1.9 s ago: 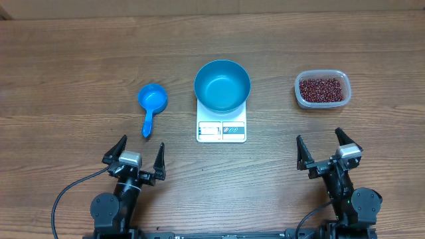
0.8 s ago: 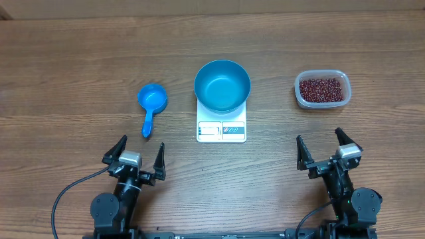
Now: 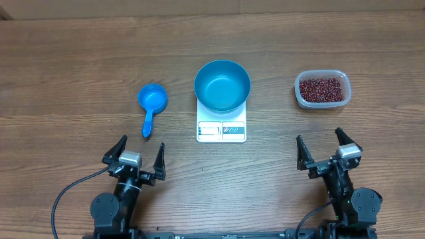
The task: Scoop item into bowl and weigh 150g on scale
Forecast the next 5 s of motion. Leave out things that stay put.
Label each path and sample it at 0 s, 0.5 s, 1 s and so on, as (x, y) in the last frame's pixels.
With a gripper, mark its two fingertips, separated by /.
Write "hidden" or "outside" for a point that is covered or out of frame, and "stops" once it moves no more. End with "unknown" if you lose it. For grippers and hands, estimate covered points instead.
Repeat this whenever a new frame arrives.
robot's left gripper: (127, 137)/(162, 144) (127, 135)/(163, 143) (126, 137)/(162, 146) (120, 133)/(158, 141) (126, 110)/(161, 118) (125, 96)/(158, 100) (123, 109)/(155, 111) (125, 111)/(156, 112) (115, 82)/(147, 84) (122, 93)/(152, 95) (127, 100)/(155, 101)

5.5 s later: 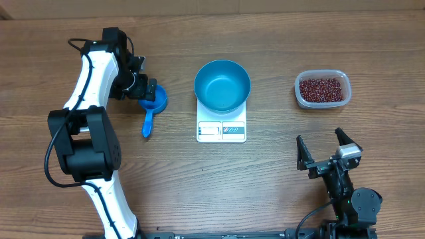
blue measuring scoop: (152, 107) (152, 107) (152, 107) (152, 107) (150, 102) (145, 90) (142, 77) (162, 78) (198, 90) (226, 95) (227, 90)
robot's left gripper: (126, 97)/(154, 99) (124, 93)/(153, 94) (127, 99)/(155, 99) (129, 102)/(156, 103) (139, 102)/(146, 102) (143, 105)/(143, 105) (130, 67)/(130, 67) (142, 84)/(142, 84) (190, 99)/(190, 98) (207, 98)/(207, 98) (208, 96)/(209, 96)
robot's right gripper: (300, 136)/(335, 128) (300, 136)/(335, 128) (300, 136)/(335, 128) (300, 136)/(335, 128) (300, 136)/(335, 128) (300, 136)/(335, 128) (300, 136)/(335, 128) (300, 136)/(335, 128) (300, 136)/(335, 128) (303, 133)/(339, 125) (313, 132)/(344, 133)

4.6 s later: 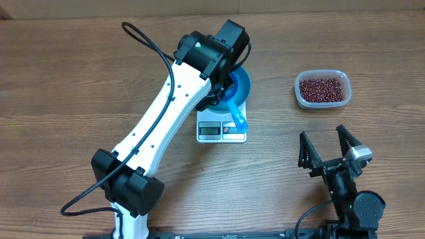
blue measuring scoop: (226, 94) (227, 89) (230, 87) (231, 83) (233, 79) (235, 78) stops
robot's left gripper: (207, 97)/(207, 97) (209, 97)/(209, 97) (214, 100)/(214, 99) (217, 97)/(217, 97) (220, 91)/(220, 91) (223, 93)/(223, 93) (224, 93)/(224, 93) (223, 93)/(223, 93) (224, 93)/(224, 93) (223, 106)/(226, 82) (212, 107)/(219, 75)
robot's right gripper: (304, 132)/(338, 125) (315, 129)/(346, 132) (284, 86)/(299, 88) (269, 78)/(274, 91) (253, 77)/(258, 88) (253, 73)/(257, 82) (248, 77)/(251, 82) (249, 77)/(251, 80) (250, 78)/(251, 79) stops

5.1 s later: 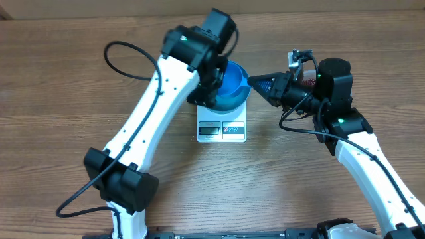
blue measuring scoop: (236, 80) (246, 83) (268, 86) (299, 87) (340, 88) (350, 91) stops
robot's left gripper: (208, 102)/(215, 76) (155, 83)/(179, 50) (133, 78)/(173, 70) (152, 67)/(152, 67) (186, 65)/(187, 65) (241, 98)/(242, 98) (244, 127)/(244, 127) (239, 133)/(239, 133) (235, 130)/(235, 130) (231, 122)/(231, 122) (230, 121)/(230, 121)
robot's right gripper: (251, 81)/(251, 81) (253, 81)/(253, 81) (271, 77)/(271, 77) (316, 92)/(316, 92) (353, 87)/(353, 87) (353, 92)/(353, 92) stops

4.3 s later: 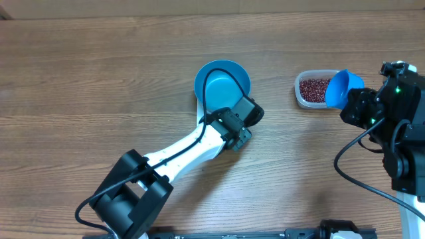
robot's left gripper: (233, 127)/(233, 127) (230, 119)/(230, 119) (230, 124)/(230, 124) (228, 129)/(228, 129) (228, 129)/(228, 129) (227, 129)/(227, 129) (227, 128)/(227, 129) (227, 128)/(227, 129) (225, 129)/(225, 129) (225, 129)/(225, 129) (225, 135)/(225, 136)

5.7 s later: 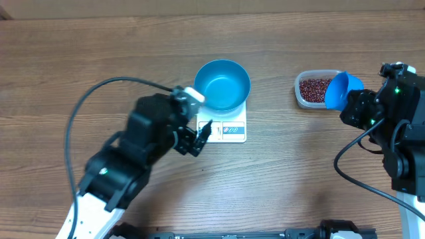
blue measuring scoop: (349, 94) (349, 94) (349, 94) (348, 95) (348, 95) (348, 95) (347, 95) (345, 95) (350, 86) (353, 83) (343, 83)
robot's left gripper: (178, 100)/(211, 123) (179, 101)/(211, 124) (183, 102)/(214, 124) (188, 106)/(217, 126) (194, 98)/(222, 118) stops
robot's right gripper: (352, 95)/(352, 95) (352, 95)/(352, 95) (352, 95)/(352, 95) (351, 95)/(351, 95) (351, 96)/(351, 96) (351, 96)/(351, 96) (351, 96)/(351, 96) (347, 95)/(347, 95) (354, 74)/(354, 74) (352, 67)/(352, 67) (329, 72)/(329, 72)

